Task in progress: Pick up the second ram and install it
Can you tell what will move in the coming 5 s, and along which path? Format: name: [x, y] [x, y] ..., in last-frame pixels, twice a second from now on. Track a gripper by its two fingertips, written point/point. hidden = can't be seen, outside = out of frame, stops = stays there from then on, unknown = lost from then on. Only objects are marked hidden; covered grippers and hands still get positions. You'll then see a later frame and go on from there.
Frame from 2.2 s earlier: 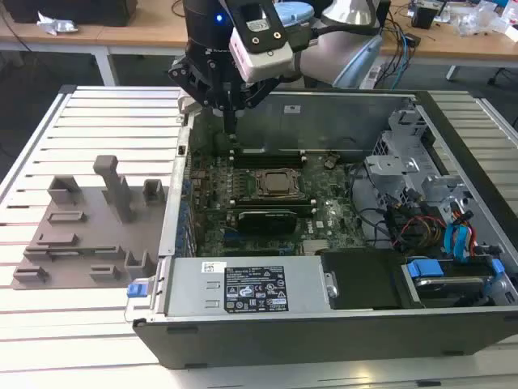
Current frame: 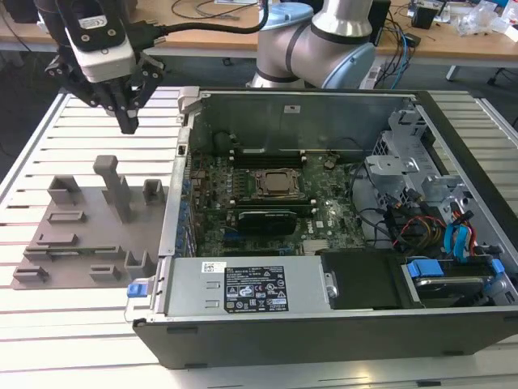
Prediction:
gripper: [136, 129]/[136, 129] [121, 130]/[120, 130] [108, 136]/[108, 136] [87, 144]/[87, 144] [73, 149]/[73, 149] [64, 159]/[63, 159] [55, 170]/[55, 170] stops

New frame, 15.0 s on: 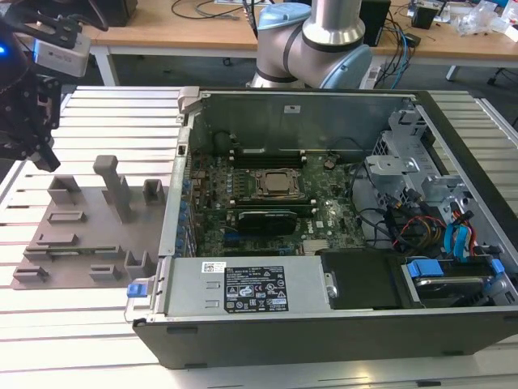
gripper: [54, 166]/[54, 167] [54, 166]/[54, 166] [54, 166]/[54, 167] [53, 167]/[53, 168] [54, 166]/[52, 169] [55, 164]/[50, 172] [56, 169]/[51, 177] [58, 174]/[54, 182] [60, 178]/[55, 186] [62, 182]/[58, 190] [64, 185]/[59, 193]

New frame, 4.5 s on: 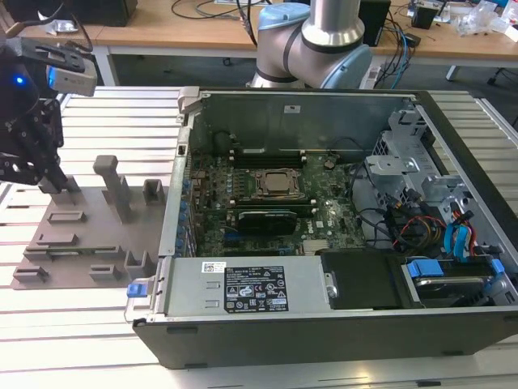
gripper: [62, 182]/[58, 190] [64, 185]/[59, 193] [65, 187]/[60, 195] [66, 188]/[61, 196] [67, 191]/[63, 199] [68, 194]/[64, 201] [70, 196]/[65, 203] [72, 199]/[67, 207] [72, 202]/[68, 209] [68, 204]/[64, 212] [67, 205]/[63, 213]

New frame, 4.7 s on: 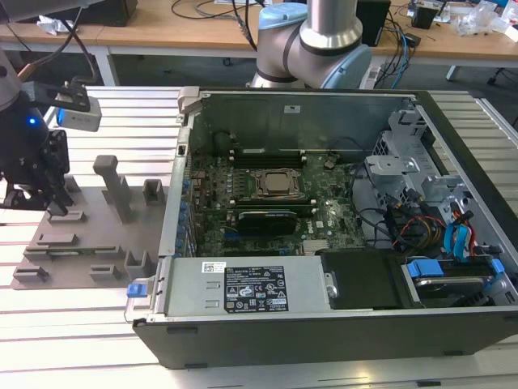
gripper: [68, 205]/[64, 212] [67, 206]/[63, 214] [67, 208]/[63, 216] [67, 210]/[63, 217] [67, 211]/[63, 219] [67, 214]/[63, 221] [67, 216]/[63, 224] [67, 218]/[63, 225] [67, 220]/[63, 227] [66, 230]/[62, 238] [67, 237]/[63, 245]

